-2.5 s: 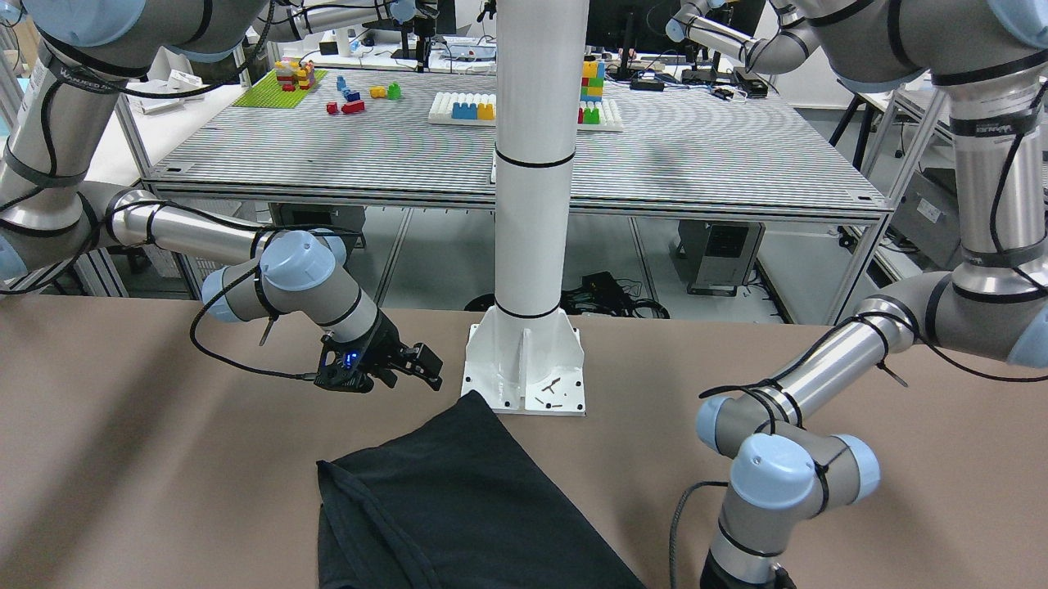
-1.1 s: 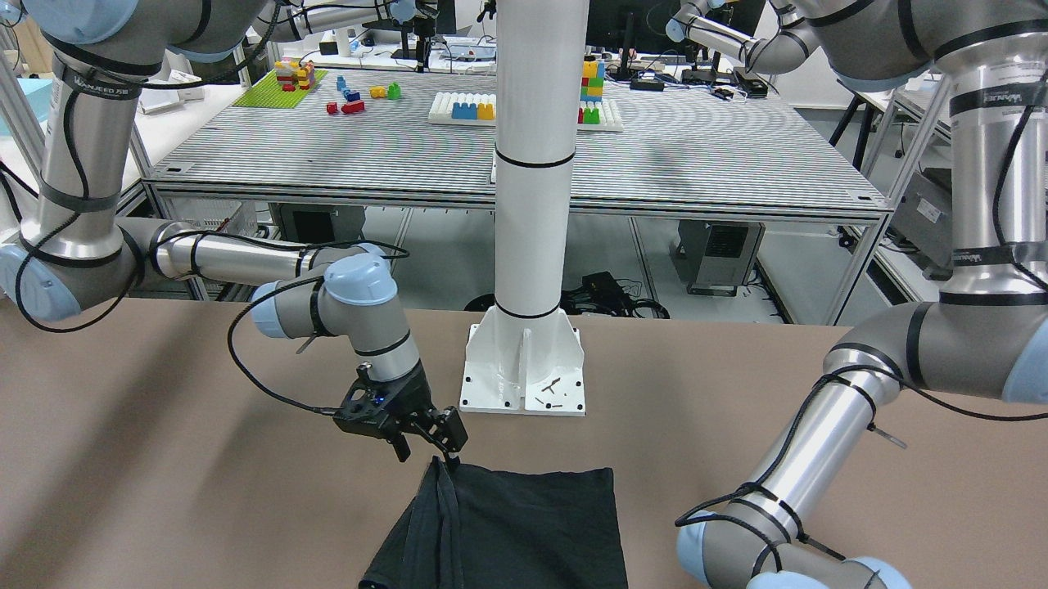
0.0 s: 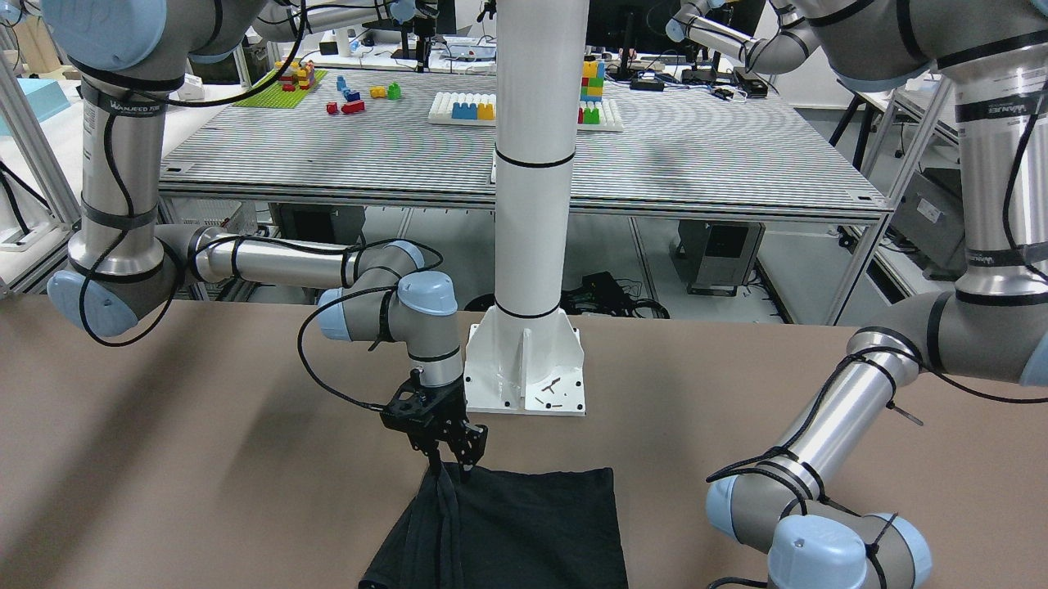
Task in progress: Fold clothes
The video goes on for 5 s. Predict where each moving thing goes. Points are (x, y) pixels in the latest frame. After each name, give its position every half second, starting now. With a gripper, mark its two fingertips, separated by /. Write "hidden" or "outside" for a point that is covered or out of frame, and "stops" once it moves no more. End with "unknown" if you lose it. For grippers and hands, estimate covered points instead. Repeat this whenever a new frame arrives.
black T-shirt: (508, 532) (508, 532) (508, 532) (507, 532) (498, 527) (485, 518) stops
left gripper: (437, 470)/(467, 473) (439, 475)/(461, 477) (441, 480)/(456, 480) (440, 482)/(449, 482) (426, 467)/(432, 467) (408, 440)/(413, 439) (421, 441)/(429, 436) (429, 445)/(439, 438) (424, 454)/(435, 453) (420, 462)/(431, 467) (420, 459)/(430, 462)

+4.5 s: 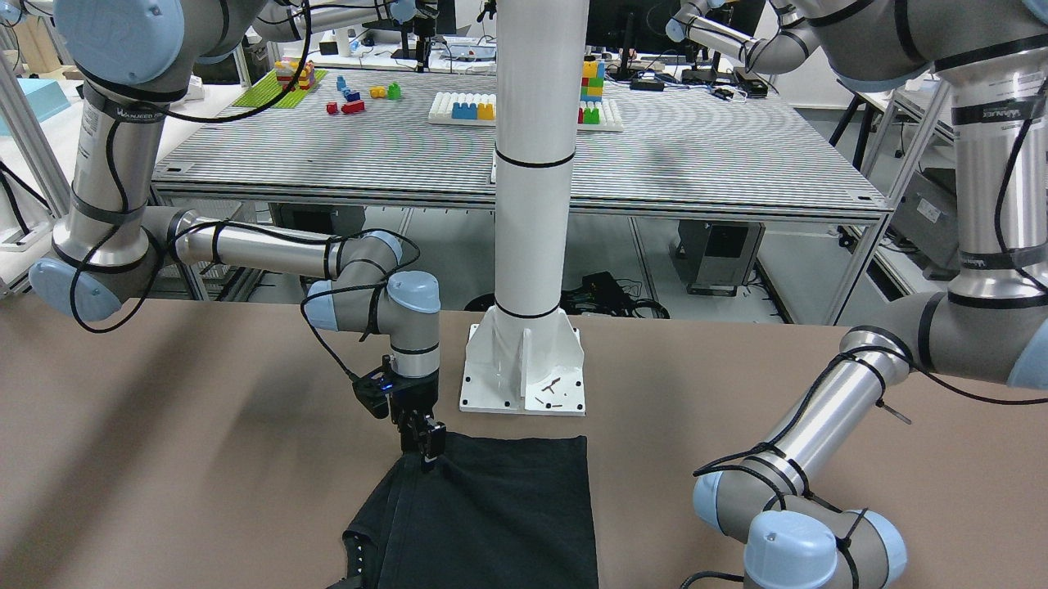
left gripper: (419, 463)/(431, 468) (420, 459)/(430, 462) (421, 454)/(429, 455) (424, 443)/(433, 442) (427, 433)/(437, 429) stops
right gripper: outside outside outside outside outside outside (592, 492)/(623, 497) (582, 459)/(606, 466) (578, 437)/(595, 444) (582, 431)/(593, 436) (585, 429)/(591, 432)

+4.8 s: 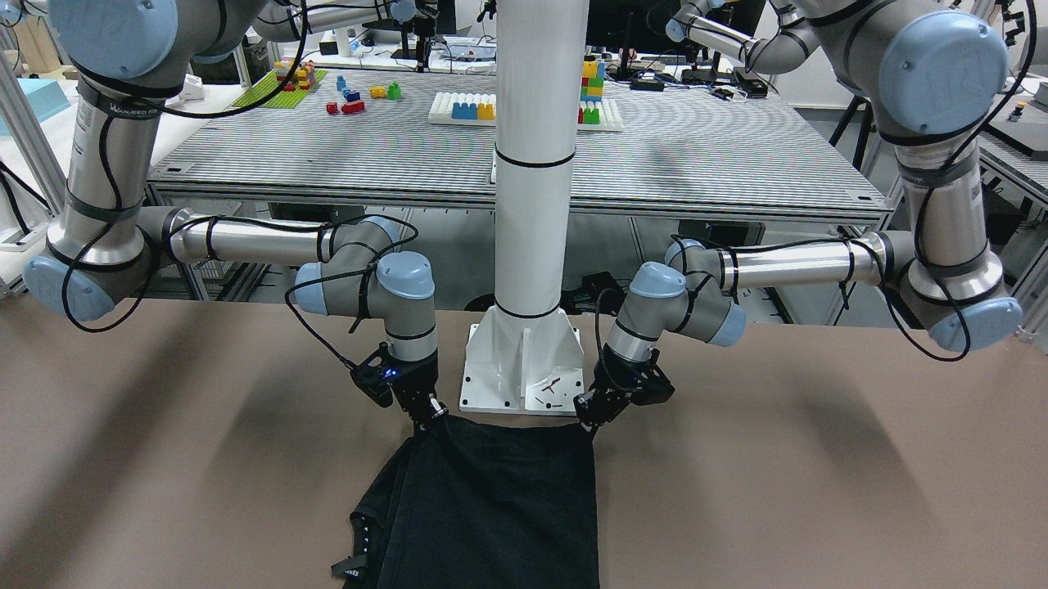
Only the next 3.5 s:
black T-shirt: (488, 509) (451, 533) (414, 556) (377, 580) stops

